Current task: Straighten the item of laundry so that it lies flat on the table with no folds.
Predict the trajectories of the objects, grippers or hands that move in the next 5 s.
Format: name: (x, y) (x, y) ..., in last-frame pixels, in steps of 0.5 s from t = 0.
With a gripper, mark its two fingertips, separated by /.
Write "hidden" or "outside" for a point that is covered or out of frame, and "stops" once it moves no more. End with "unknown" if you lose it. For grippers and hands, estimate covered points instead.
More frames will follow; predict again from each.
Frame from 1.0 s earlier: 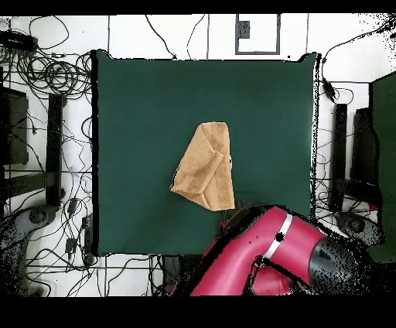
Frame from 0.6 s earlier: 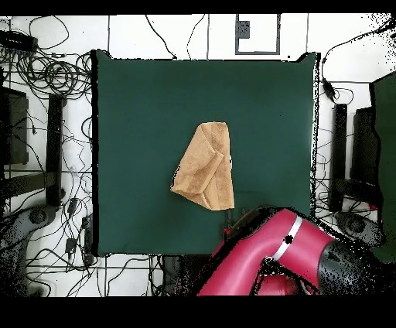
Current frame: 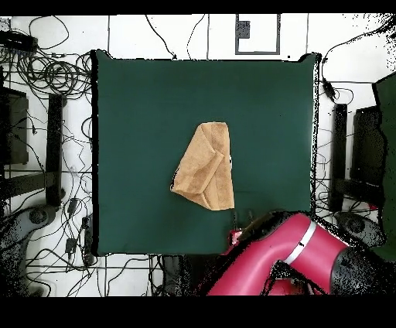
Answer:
gripper: (235, 212)/(247, 212) (242, 214)/(254, 215) (242, 216)/(254, 217) (244, 219)/(256, 220) (247, 216)/(259, 217) (245, 214)/(257, 214) (242, 213)/(254, 213) (233, 212)/(245, 212) (226, 215)/(237, 214) (223, 217)/(235, 215) (220, 215)/(231, 213)

